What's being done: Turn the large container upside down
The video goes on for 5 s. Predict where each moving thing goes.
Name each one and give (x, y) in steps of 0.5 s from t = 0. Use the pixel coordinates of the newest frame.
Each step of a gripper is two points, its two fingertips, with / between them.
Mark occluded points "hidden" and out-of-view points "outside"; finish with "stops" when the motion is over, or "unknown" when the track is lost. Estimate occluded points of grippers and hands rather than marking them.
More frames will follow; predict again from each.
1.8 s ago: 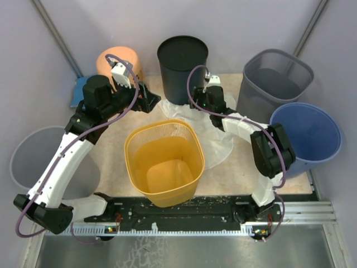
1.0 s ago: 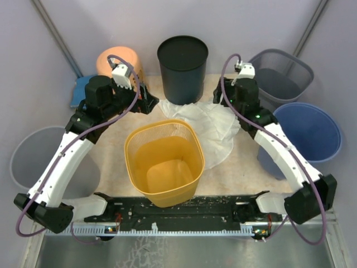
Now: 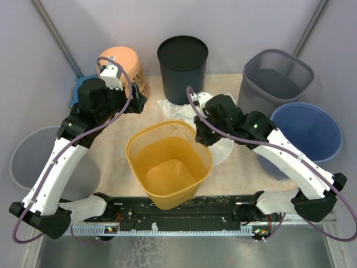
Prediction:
yellow slotted bin: (169, 164) (161, 144) (156, 139) (164, 145) (172, 150) (172, 148) (172, 146) (148, 117) (126, 118) (117, 126) (113, 125)
robot's left gripper: (125, 95)/(145, 98) (123, 92)/(144, 94) (120, 89)/(141, 91) (130, 96)/(149, 99) (126, 123)/(145, 121) (123, 145)/(139, 139) (134, 147)/(145, 140) (115, 100)/(129, 95) (131, 103)/(140, 103) (134, 110)/(143, 109) (120, 104)/(134, 109)
robot's right gripper: (197, 139)/(197, 139) (202, 122)/(202, 122) (192, 135)/(199, 138) (210, 131)/(224, 134) (219, 129)/(234, 131) (201, 143)/(207, 144) (201, 140)/(201, 140) (183, 127)/(184, 127) (146, 152)/(146, 152) (143, 153)/(144, 153) (144, 145)/(147, 145)

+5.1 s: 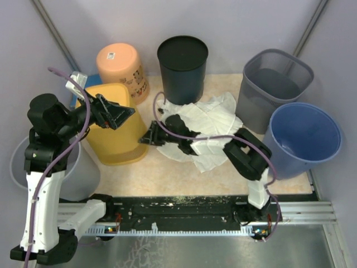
yellow slotted bin: (113, 125) (104, 120) (95, 115) (91, 112) (90, 111) (92, 108) stops
light grey round bin: (55, 164) (55, 164) (55, 164) (57, 163) (81, 159) (146, 149) (163, 158) (167, 166) (164, 165) (162, 164) (161, 163)
robot's left gripper: (120, 104)/(134, 109) (112, 110)/(129, 112) (88, 122)/(110, 117) (69, 143)/(92, 134) (101, 138)/(101, 138) (134, 129)/(134, 129) (149, 140)/(149, 140) (148, 144)/(152, 141) (139, 141)/(146, 141) (142, 140)/(144, 140) (141, 136)/(143, 136)
robot's right gripper: (139, 142)/(142, 142) (129, 139)/(133, 139) (115, 129)/(119, 130) (141, 147)/(145, 148) (170, 132)/(175, 132) (201, 120)/(207, 121) (212, 114)/(222, 114) (207, 133)/(217, 133) (206, 152)/(218, 157) (198, 165)/(202, 167) (197, 167)/(198, 167)

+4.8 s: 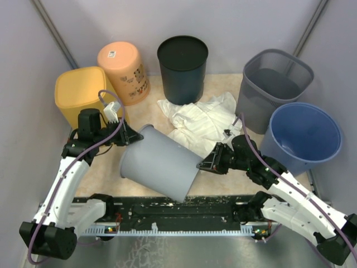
light grey round bin: (161, 163) (161, 163) (161, 163) (161, 164) (154, 166) (140, 161) (137, 157) (149, 153) (165, 150) (174, 152) (175, 152)
white cloth: (202, 129) (202, 129) (202, 129) (202, 129) (202, 129) (202, 129) (207, 123) (212, 119) stops
robot's left gripper: (141, 138)/(143, 137) (140, 132)/(143, 132) (141, 133)/(146, 133) (141, 135)/(144, 135) (141, 136)/(142, 136) (128, 132)/(129, 132) (121, 129)/(123, 129) (136, 129)/(137, 129) (145, 126)/(146, 125) (155, 130)/(155, 130) (150, 131)/(157, 128)
robot's right gripper: (197, 166)/(199, 167) (196, 163)/(197, 163) (191, 143)/(192, 143) (202, 156)/(211, 159) (217, 161)/(217, 161) (192, 147)/(192, 147) (181, 132)/(182, 132) (208, 119)/(209, 119) (209, 122)/(221, 125) (209, 145)/(218, 152) (210, 150)/(215, 154)

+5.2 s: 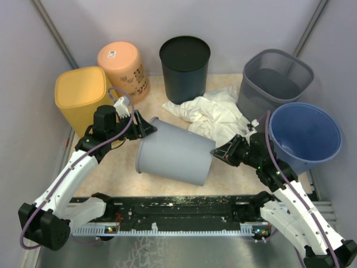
light grey round bin: (175, 152) (174, 151) (172, 150) (171, 149) (170, 148) (178, 149) (185, 152) (175, 155) (175, 155) (142, 147) (112, 149)
robot's left gripper: (148, 131)/(156, 129) (137, 128)/(152, 129) (137, 137)/(142, 138) (141, 137)/(142, 137) (143, 135)/(143, 135) (143, 125)/(143, 125) (149, 140)/(149, 140) (142, 140)/(149, 140) (120, 101)/(137, 101) (122, 98)/(138, 100) (124, 99)/(139, 102)
robot's right gripper: (212, 151)/(213, 153) (213, 151)/(213, 152) (212, 150)/(212, 150) (208, 146)/(212, 149) (204, 148)/(207, 151) (203, 140)/(206, 141) (186, 131)/(187, 131) (173, 126)/(178, 126) (218, 139)/(227, 141) (170, 159)/(179, 160) (165, 137)/(172, 139)

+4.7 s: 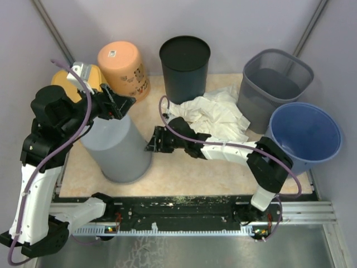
light grey round bin: (115, 144) (110, 153) (102, 159) (95, 160) stops
blue round bin: (300, 140) (300, 140) (300, 140) (300, 140) (278, 134) (231, 125) (188, 140) (183, 145) (187, 145) (188, 143) (185, 140)
robot's left gripper: (119, 96)/(135, 98) (139, 113)/(152, 114) (141, 134)/(156, 135) (135, 131)/(151, 133) (149, 110)/(160, 117) (141, 103)/(155, 107) (141, 109)/(156, 111) (143, 125)/(159, 124) (141, 137)/(155, 134) (153, 135)/(162, 132) (153, 127)/(160, 123)
robot's right gripper: (146, 149)/(154, 149) (183, 131)/(193, 132) (259, 101)/(278, 108) (267, 125)/(283, 130) (275, 126)/(276, 126) (230, 114)/(231, 114) (208, 128)/(208, 128) (210, 135)/(210, 135) (215, 138)/(215, 138) stops

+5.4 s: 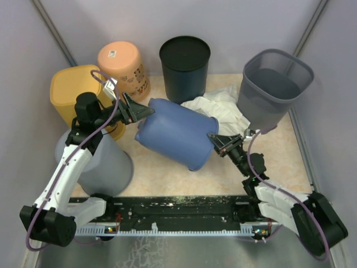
blue round bin: (177, 134) (174, 127) (175, 122) (175, 132) (169, 126) (156, 106) stops
dark grey slotted bin: (274, 89) (274, 89) (274, 89) (274, 89) (274, 89) (274, 89) (274, 89) (274, 89) (277, 93) (288, 103) (278, 95)
robot's left gripper: (148, 113)/(155, 111) (154, 115)/(159, 115) (154, 117)/(159, 116) (153, 117)/(158, 116) (142, 105)/(150, 110) (140, 108)/(149, 115) (157, 115)/(169, 123) (177, 131)/(191, 142) (174, 131)/(189, 141) (175, 131)/(190, 141) (160, 125)/(178, 133)
robot's right gripper: (207, 134)/(207, 135) (192, 140)/(191, 142) (191, 158)/(191, 161) (191, 156)/(191, 161) (186, 145)/(187, 149) (170, 123)/(173, 127) (242, 86)/(257, 90) (247, 77)/(267, 75) (248, 96)/(259, 94) (264, 99)/(265, 99) (261, 98)/(261, 98)

